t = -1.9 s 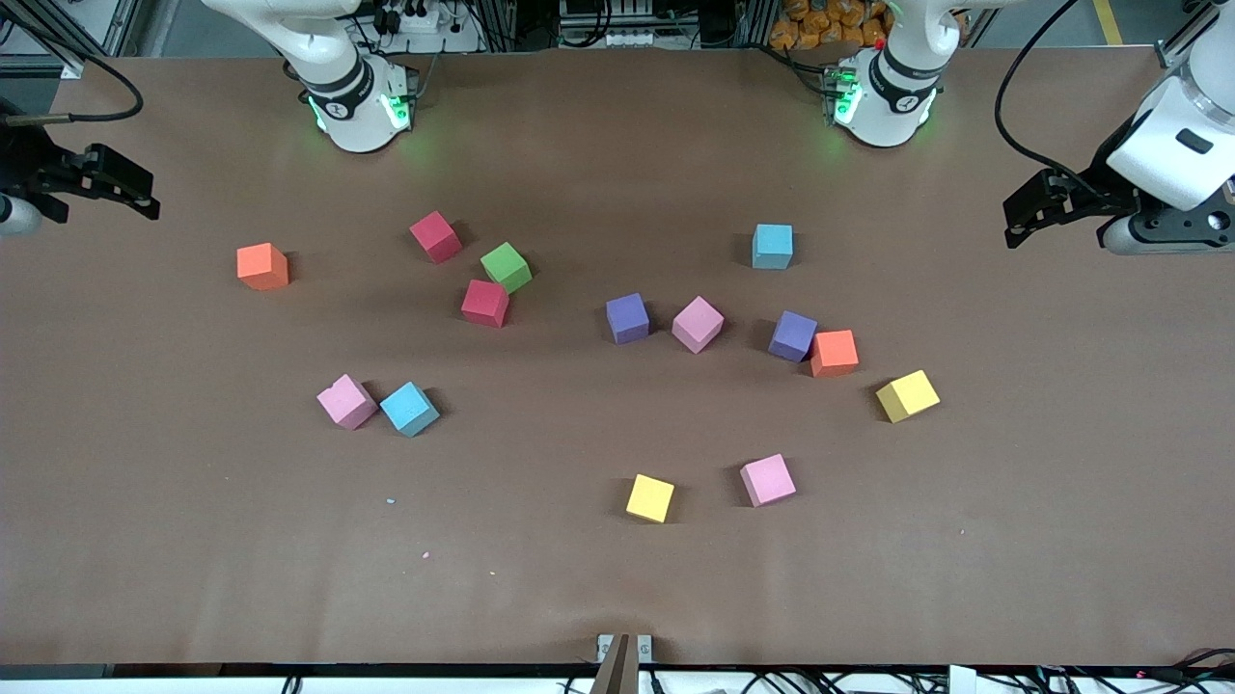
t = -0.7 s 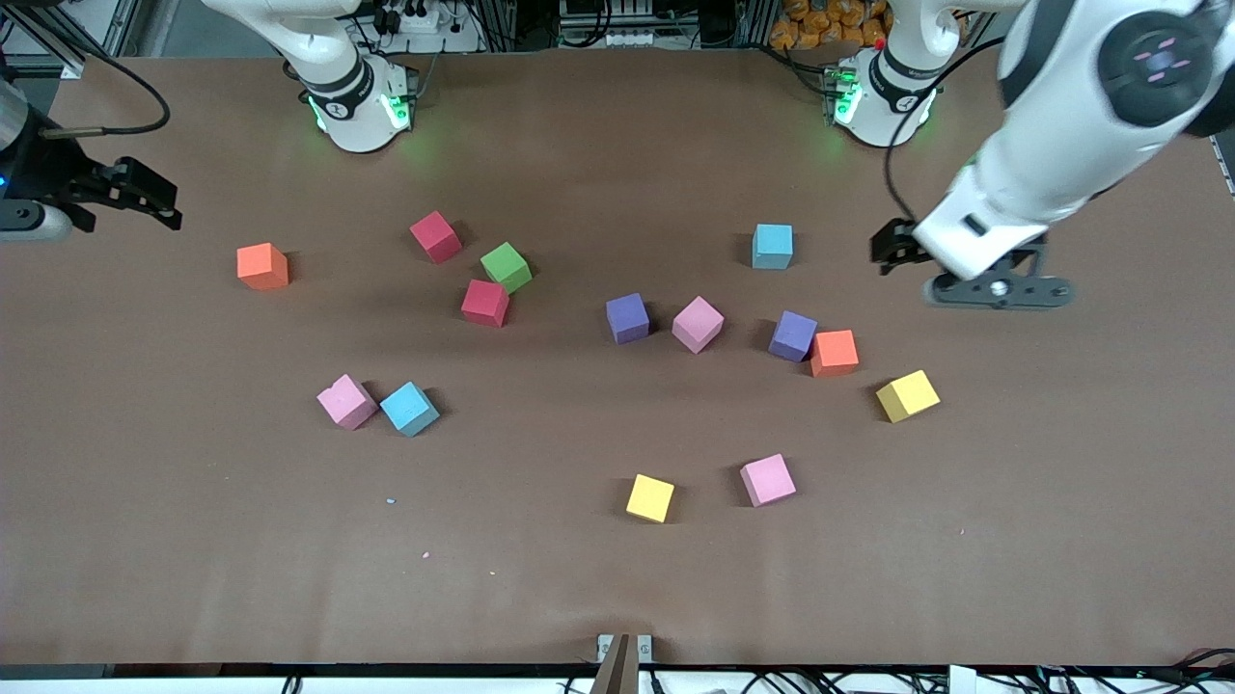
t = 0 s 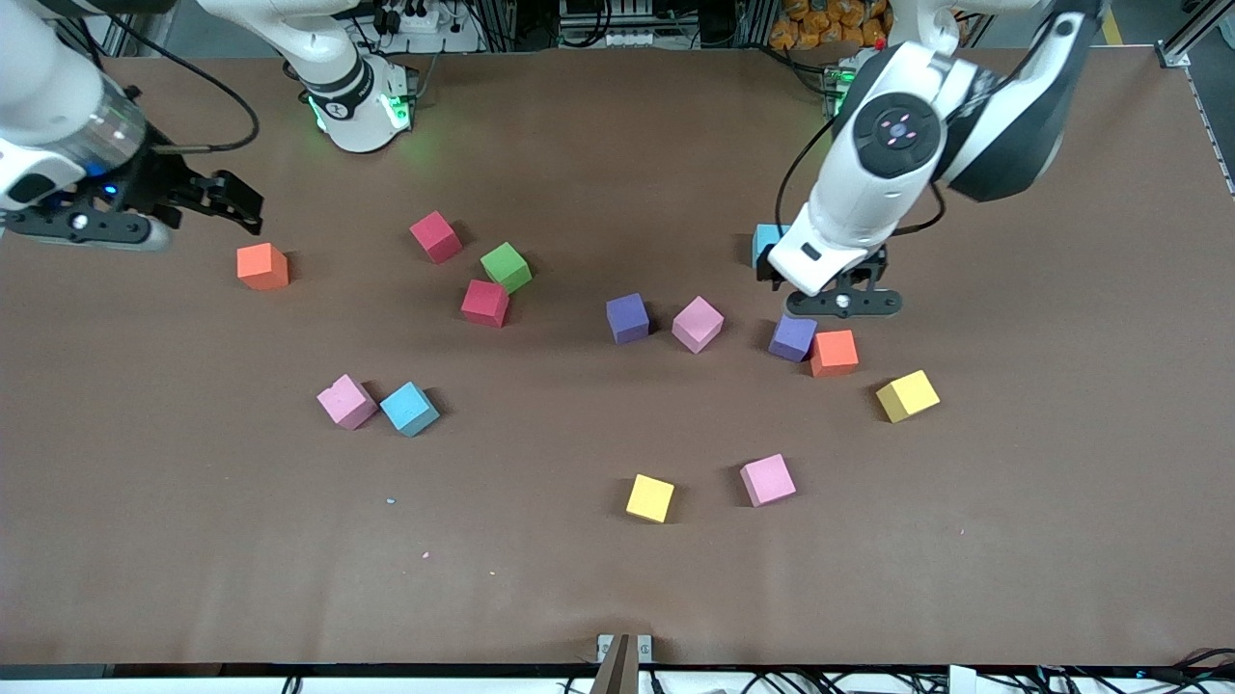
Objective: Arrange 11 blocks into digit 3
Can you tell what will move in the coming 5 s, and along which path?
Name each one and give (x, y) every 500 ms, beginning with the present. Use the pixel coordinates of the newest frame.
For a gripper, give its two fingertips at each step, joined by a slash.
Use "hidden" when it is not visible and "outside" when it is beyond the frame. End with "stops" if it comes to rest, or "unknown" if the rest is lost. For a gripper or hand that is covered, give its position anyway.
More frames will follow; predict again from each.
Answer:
pink cube: (697, 324) (697, 324) (696, 325) (695, 326) hidden hidden hidden (627, 224) (606, 226) stops
robot's left gripper: (776, 287)/(840, 285) (732, 287)/(788, 276) (695, 308)/(741, 285) (684, 322)/(726, 297) (680, 332)/(720, 307) (678, 325)/(705, 309) (631, 245)/(663, 235) (612, 219)/(642, 216) (589, 220)/(619, 219) stops
robot's right gripper: (183, 222)/(257, 227) (241, 220)/(309, 230) (372, 270)/(431, 285) (451, 295)/(498, 323) (473, 280)/(512, 313) (477, 250)/(512, 283) (491, 240)/(524, 271) (492, 245)/(523, 276) (492, 261)/(512, 280) (494, 266)/(514, 284) (502, 259)/(515, 283)

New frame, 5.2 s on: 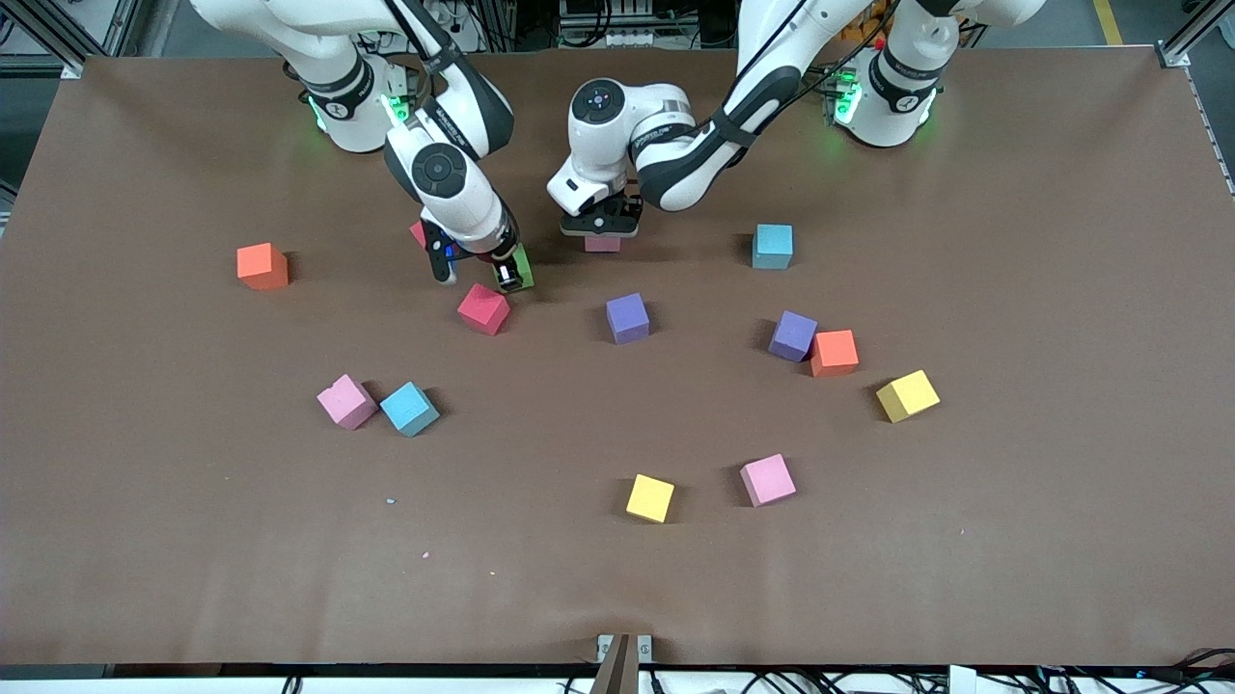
green cube: (513, 268) (525, 256) (540, 244) (555, 230) stops
robot's left gripper: (586, 227)/(617, 228) (571, 227)/(618, 228) (582, 242)/(632, 240) (610, 273)/(660, 265) (622, 297)/(671, 285) (620, 316)/(669, 304) (609, 320)/(658, 311) (608, 322)/(657, 312) (608, 322)/(655, 312) (612, 323)/(640, 317) (613, 323)/(638, 314)
robot's right gripper: (508, 255)/(516, 281) (522, 244)/(525, 271) (537, 231)/(539, 258) (557, 216)/(557, 243) (564, 212)/(564, 238) (565, 213)/(565, 239) (565, 215)/(564, 242) (560, 205)/(559, 248) (557, 198)/(558, 243) (511, 235)/(526, 279) (483, 255)/(525, 279)

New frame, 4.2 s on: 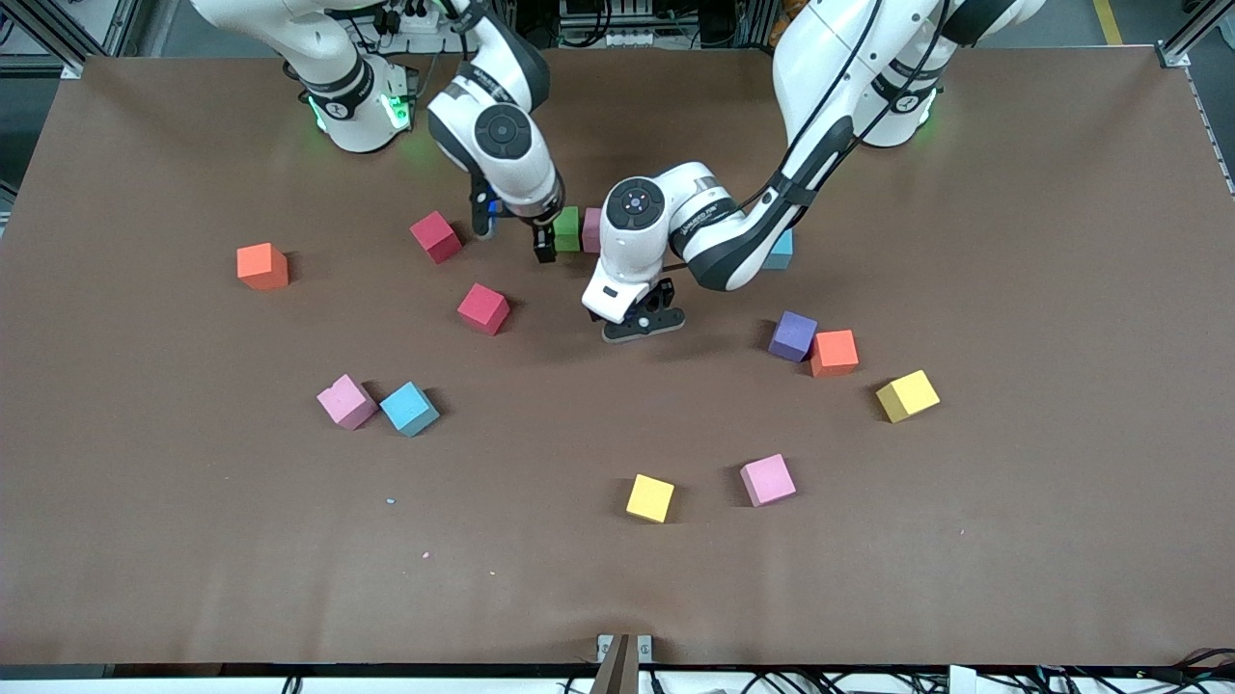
red cube: (482, 308) (482, 308) (482, 308) (482, 309) (482, 310) (483, 311) (489, 309) (532, 284) (548, 274) (550, 272) (558, 271)
purple cube: hidden hidden (639, 307) (647, 282) (656, 255) (655, 248) (652, 247) (648, 243) (641, 239) stops
robot's left gripper: (610, 323)/(646, 314) (613, 323)/(639, 317) (622, 314)/(645, 304) (650, 281)/(666, 262) (655, 261)/(663, 238) (655, 256)/(658, 232) (654, 255)/(654, 232) (648, 252)/(649, 229) (642, 249)/(644, 227) stops
robot's right gripper: (545, 208)/(548, 254) (497, 243)/(525, 280) (471, 267)/(517, 285) (467, 293)/(511, 308) (455, 297)/(500, 313) (463, 298)/(505, 315) (478, 303)/(504, 314) (527, 273)/(556, 275) (531, 270)/(561, 270) stops

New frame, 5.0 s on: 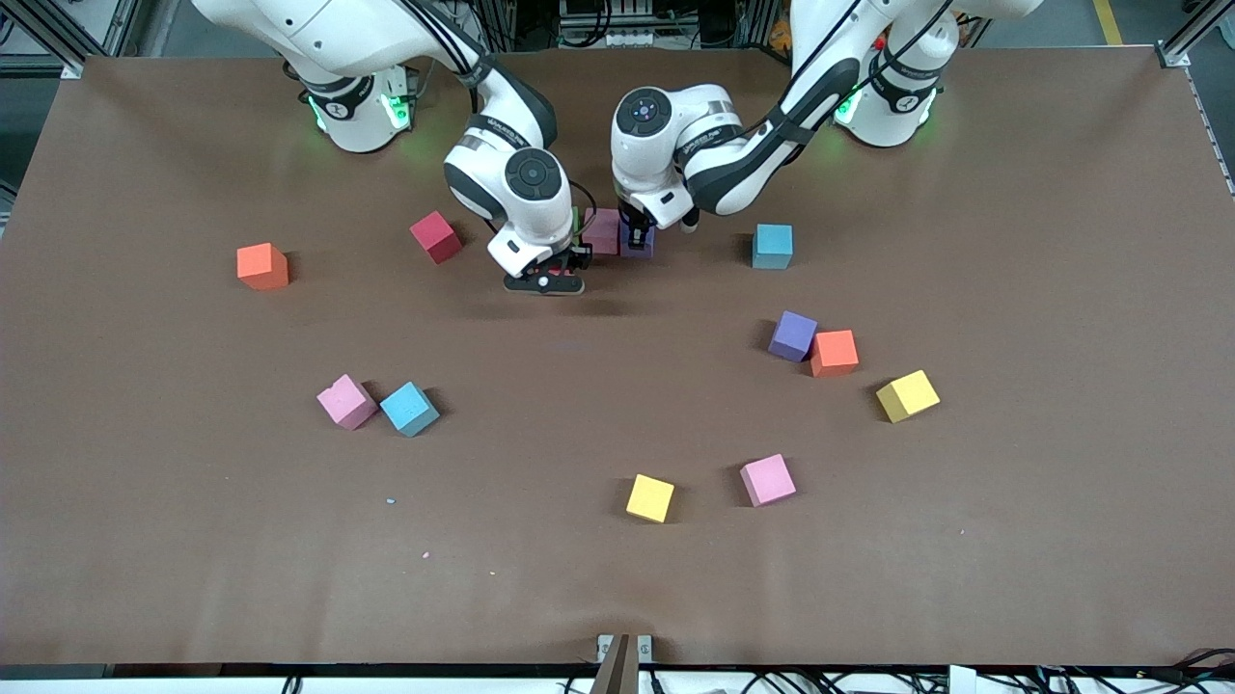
robot's left gripper: (638, 244)/(640, 221) (637, 244)/(639, 221) (631, 243)/(633, 220) (626, 245)/(628, 222) (624, 249)/(628, 213) (621, 252)/(628, 209) (630, 259)/(644, 217) (635, 294)/(661, 254) (655, 327)/(691, 292) (669, 347)/(714, 320) (701, 330)/(752, 309)

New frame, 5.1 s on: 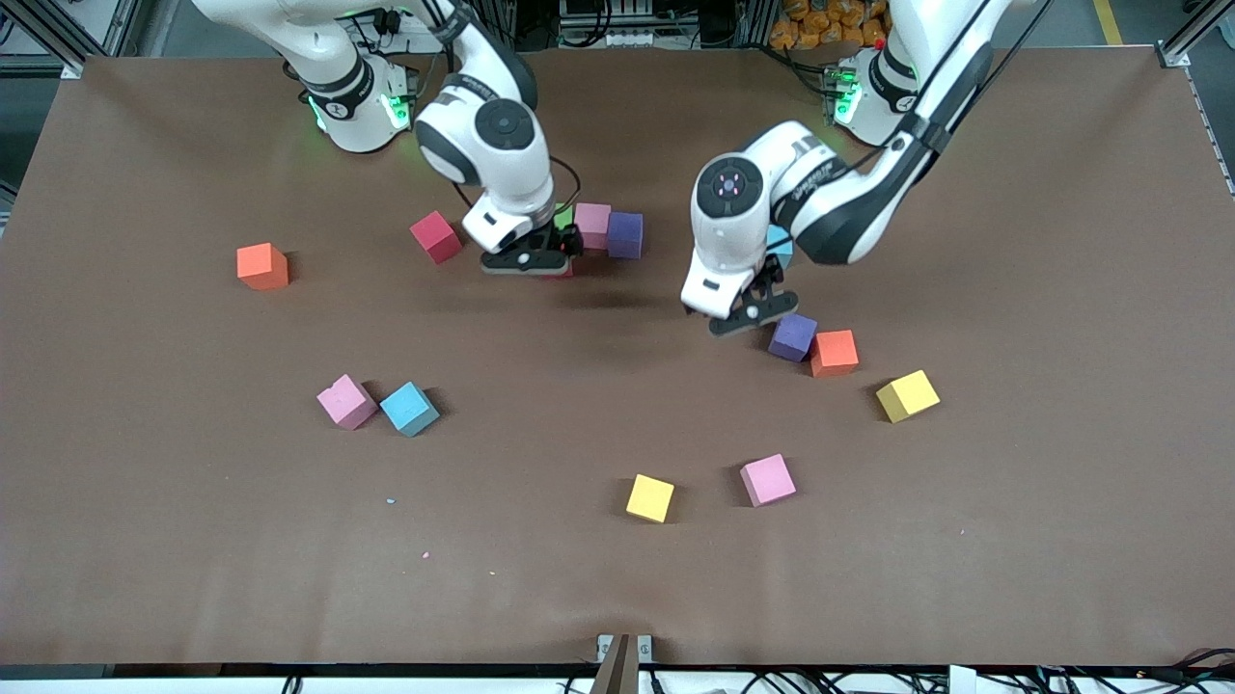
light blue cube: (409, 409) (409, 409) (409, 409) (410, 409) (411, 409) (420, 409) (463, 391) (541, 340) (560, 319) (556, 312) (556, 306)
light blue cube: (772, 245) hidden hidden hidden hidden (755, 257) (726, 281) (705, 301) (699, 313) (698, 326) (693, 325)
robot's left gripper: (707, 309)/(758, 291) (726, 272)/(775, 260) (748, 264)/(796, 252) (747, 256)/(793, 246) (747, 254)/(791, 245) (749, 259)/(775, 250) (718, 288)/(741, 272) (702, 313)/(720, 290) (701, 327)/(713, 299) (704, 341)/(712, 312) (698, 340)/(707, 312)
robot's right gripper: (512, 264)/(562, 265) (449, 324)/(497, 341) (412, 364)/(447, 398) (389, 375)/(420, 413) (396, 384)/(427, 422) (387, 396)/(409, 427) (441, 399)/(463, 414) (529, 330)/(557, 335) (542, 303)/(569, 303) stops

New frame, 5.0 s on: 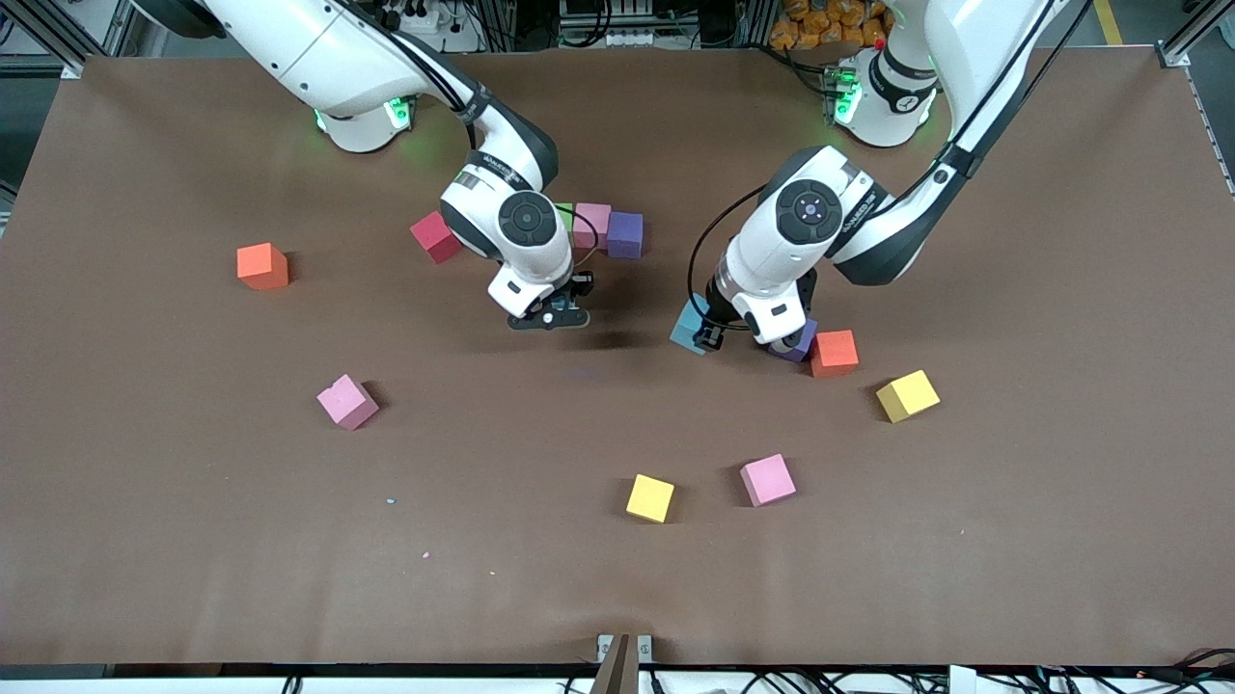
light blue cube: (695, 326) (680, 322) (665, 318) (661, 314) (657, 311) (654, 312) (628, 304) (616, 294) (610, 292) (603, 291) (597, 289)
robot's left gripper: (699, 341)/(708, 312) (680, 335)/(686, 305) (670, 333)/(676, 304) (665, 329)/(670, 300) (661, 327)/(667, 298) (661, 328)/(667, 299) (632, 318)/(636, 289) (623, 306)/(620, 278) (617, 298)/(613, 270) (615, 300)/(612, 273) (603, 301)/(600, 275)
robot's right gripper: (542, 300)/(568, 298) (539, 294)/(566, 292) (543, 295)/(569, 292) (542, 294)/(568, 291) (539, 292)/(566, 289) (525, 296)/(574, 291) (484, 325)/(537, 335) (380, 379)/(419, 415) (326, 386)/(354, 431) (322, 378)/(351, 420) (319, 371)/(351, 406)

